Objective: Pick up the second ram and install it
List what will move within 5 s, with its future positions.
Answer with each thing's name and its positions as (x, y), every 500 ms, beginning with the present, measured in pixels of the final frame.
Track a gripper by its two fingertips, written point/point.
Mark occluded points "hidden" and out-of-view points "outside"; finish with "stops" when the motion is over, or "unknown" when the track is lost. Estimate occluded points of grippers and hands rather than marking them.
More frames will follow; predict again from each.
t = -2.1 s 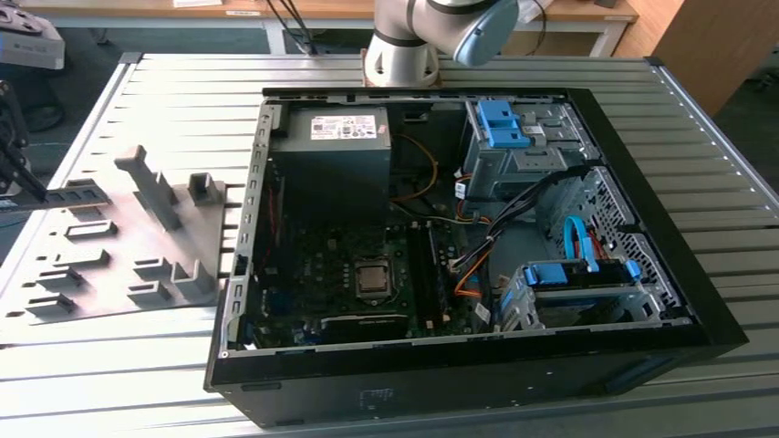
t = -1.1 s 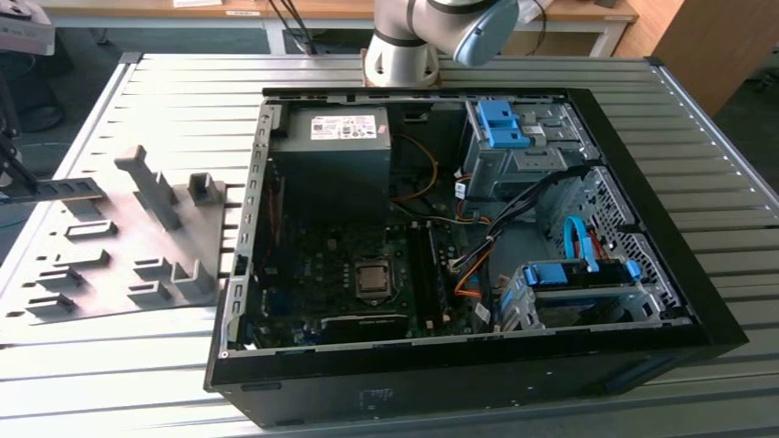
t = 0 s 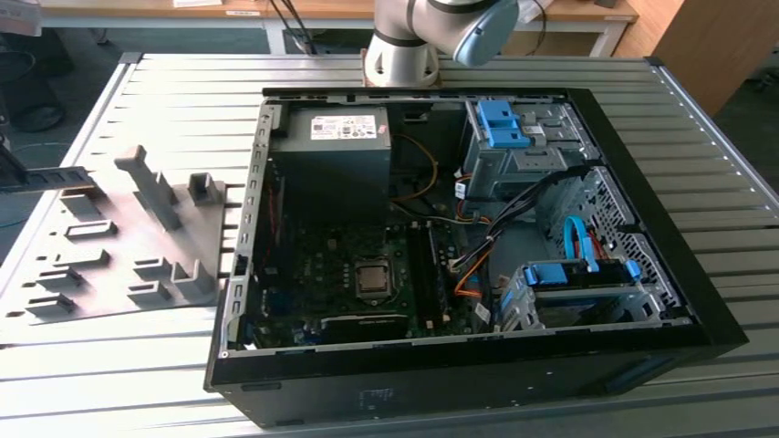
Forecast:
blue RAM stick: (22, 181) (18, 177) (13, 172) (8, 168) (3, 162) (1, 157) (0, 152) (0, 146) (0, 140) (0, 133) (0, 127)
gripper: (15, 189)/(14, 192) (10, 185)/(9, 188) (5, 180)/(3, 183) outside outside outside outside outside outside outside outside

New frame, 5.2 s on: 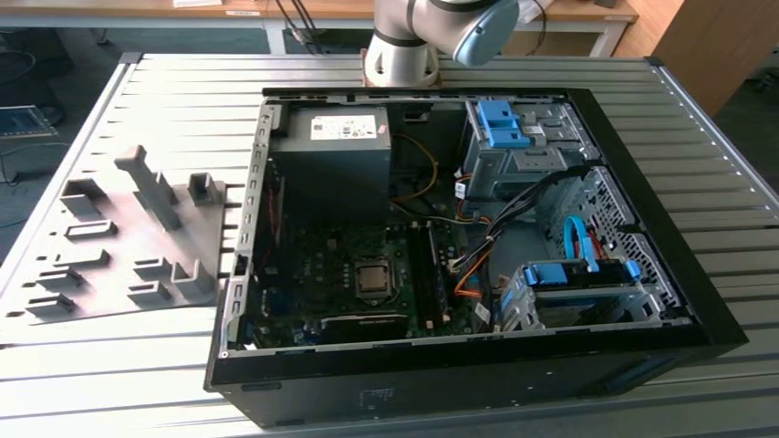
blue RAM stick: (0, 124) (0, 117) (0, 109) (0, 102) (0, 94) (0, 85) (0, 80) hidden hidden hidden hidden

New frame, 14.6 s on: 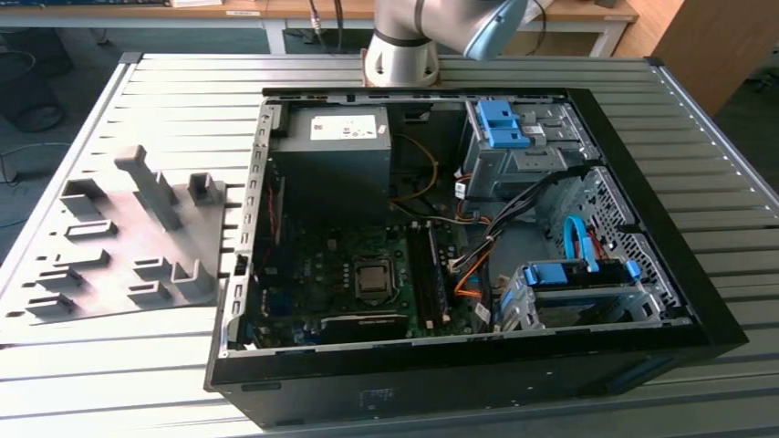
blue RAM stick: (61, 0) (74, 0) (86, 0) (100, 0) (112, 0) (126, 0) (140, 0) (159, 2) (179, 3) (198, 5) (220, 7)
gripper: outside outside outside outside outside outside/(122, 1) outside/(138, 3) (157, 1)/(156, 4) (178, 2)/(178, 5) (200, 3)/(199, 6) (222, 4)/(222, 7)

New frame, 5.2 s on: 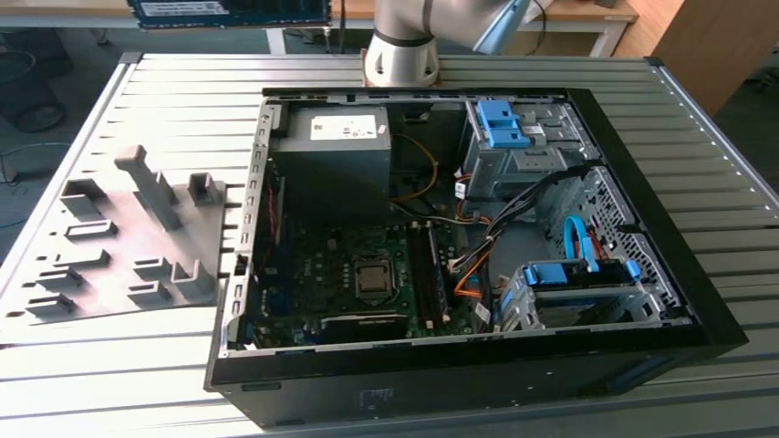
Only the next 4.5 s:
blue RAM stick: (229, 7) (250, 9) (272, 11) (295, 16) (319, 29) (339, 41) (357, 52) (371, 62) (385, 72) (403, 86)
gripper: (232, 4)/(231, 7) (253, 5)/(253, 8) (274, 6)/(274, 9) (298, 12)/(299, 15) (322, 24)/(323, 27) (341, 35)/(342, 39) (361, 46)/(361, 49) (374, 57)/(375, 60) (387, 66)/(388, 70) (407, 82)/(408, 85)

